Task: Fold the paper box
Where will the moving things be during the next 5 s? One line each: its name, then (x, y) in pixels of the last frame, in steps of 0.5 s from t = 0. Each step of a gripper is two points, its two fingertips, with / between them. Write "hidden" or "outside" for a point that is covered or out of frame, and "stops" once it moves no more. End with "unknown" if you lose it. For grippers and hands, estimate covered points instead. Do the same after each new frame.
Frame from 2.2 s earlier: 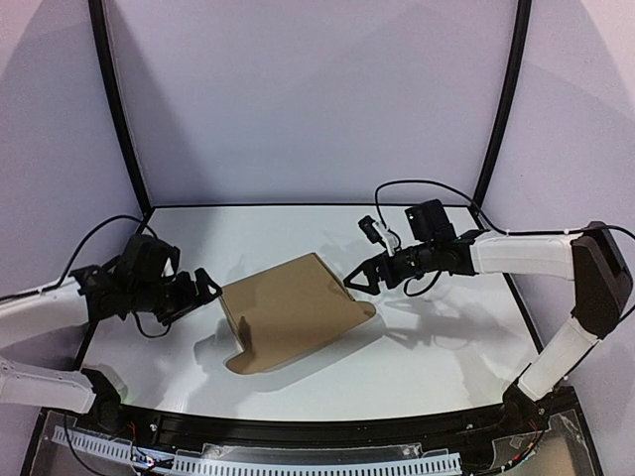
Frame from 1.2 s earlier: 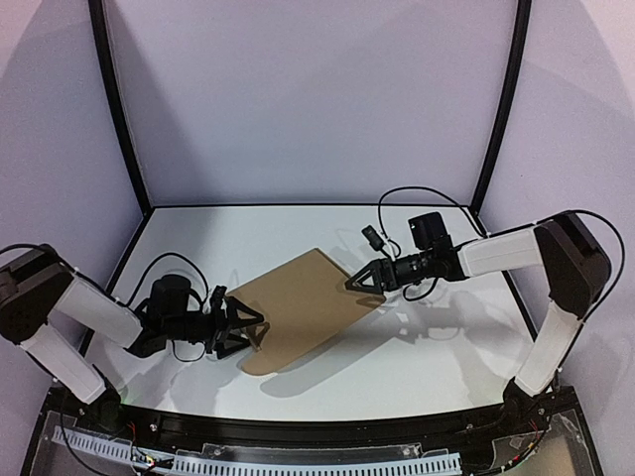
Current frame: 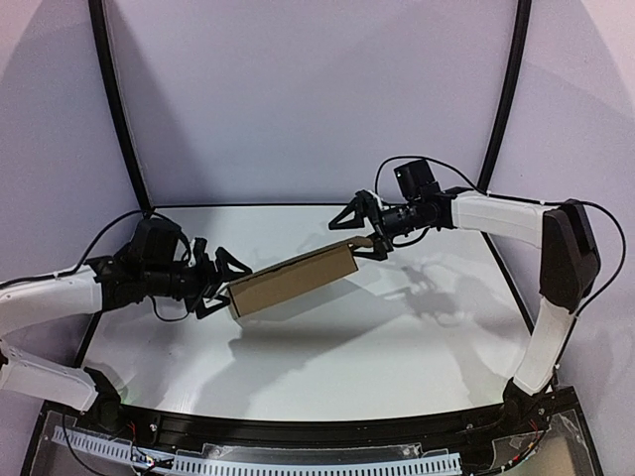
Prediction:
brown cardboard box: (295, 279) (280, 259) (278, 255) stops
left gripper: (252, 272)/(230, 301) (239, 229)/(216, 261) (222, 213)/(202, 233) (211, 218)/(208, 223) (210, 224)/(207, 228) (209, 229)/(206, 233) (209, 227)/(206, 231) (212, 222)/(209, 227) (215, 218)/(212, 222) (218, 213)/(215, 218) (221, 210)/(217, 215)
right gripper: (328, 226)/(352, 253) (315, 198)/(338, 230) (333, 182)/(345, 208) (358, 159)/(352, 181) (347, 177)/(344, 190) (334, 196)/(336, 201) (329, 195)/(331, 199) (327, 195)/(329, 200) (326, 197)/(328, 202) stops

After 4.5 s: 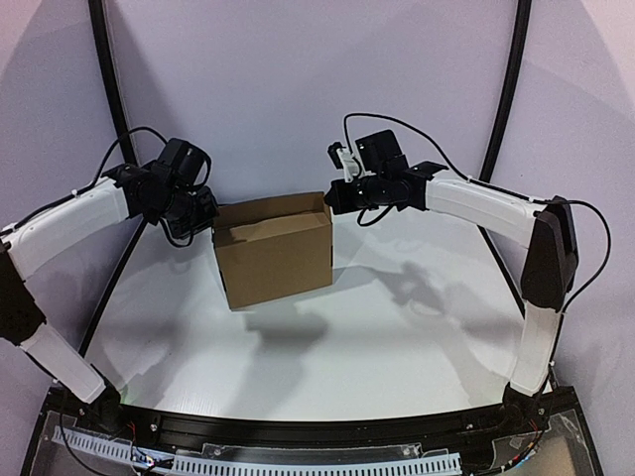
brown cardboard box: (275, 251) (275, 251) (275, 252) (275, 253) (274, 256) (273, 262) (271, 266) (270, 270) (269, 273) stops
left gripper: (218, 213)/(215, 218) (221, 209)/(218, 215) (220, 217)/(217, 222) (217, 228)/(214, 233) (217, 237)/(214, 242) (214, 247)/(211, 252) (212, 255)/(209, 260) (210, 263)/(207, 268) (211, 270)/(208, 274) (211, 275)/(208, 279) (199, 263)/(197, 267)
right gripper: (324, 198)/(326, 203) (324, 199)/(326, 204) (324, 201)/(326, 206) (325, 204)/(327, 208) (325, 209)/(327, 213) (325, 214)/(327, 218) (325, 217)/(327, 221) (323, 219)/(325, 223) (322, 225)/(324, 229) (316, 239)/(318, 243) (302, 234)/(303, 238)

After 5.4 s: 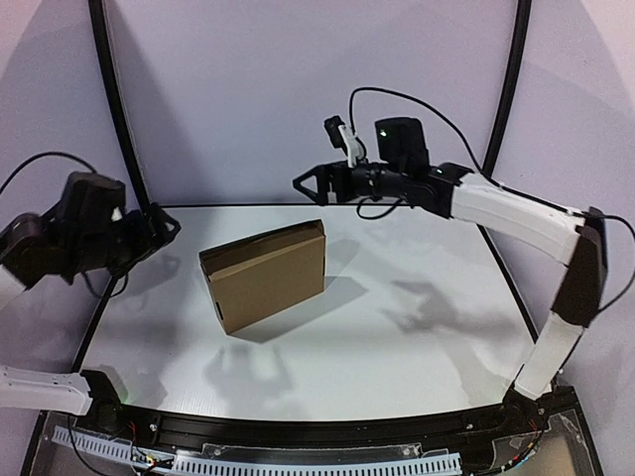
brown cardboard box: (266, 276) (266, 278) (265, 280) (259, 285) stops
left gripper: (181, 226)/(179, 231) (215, 250)/(212, 255) (220, 260)/(197, 285) (210, 272)/(197, 295) (204, 278)/(198, 291) (204, 278)/(198, 289) (204, 277)/(197, 287) (207, 276)/(198, 287) (208, 271)/(200, 283) (165, 219)/(161, 225) (205, 223)/(203, 226)
right gripper: (293, 181)/(295, 186) (290, 223)/(292, 228) (290, 231)/(293, 236) (284, 239)/(287, 244) (282, 244)/(285, 249) (287, 238)/(290, 243) (298, 229)/(300, 233) (304, 236)/(306, 241) (307, 236)/(309, 241) (374, 181)/(376, 185) (398, 192)/(400, 196)

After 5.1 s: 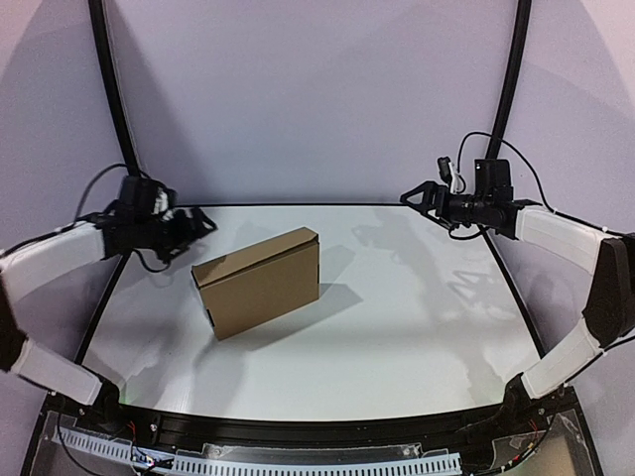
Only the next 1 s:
brown cardboard box: (259, 284) (276, 311) (301, 354)
left gripper: (217, 227)/(215, 230) (276, 260)/(274, 265) (312, 290)/(310, 295)
right gripper: (400, 197)/(402, 202) (403, 214)/(405, 218) (411, 231)/(413, 235)

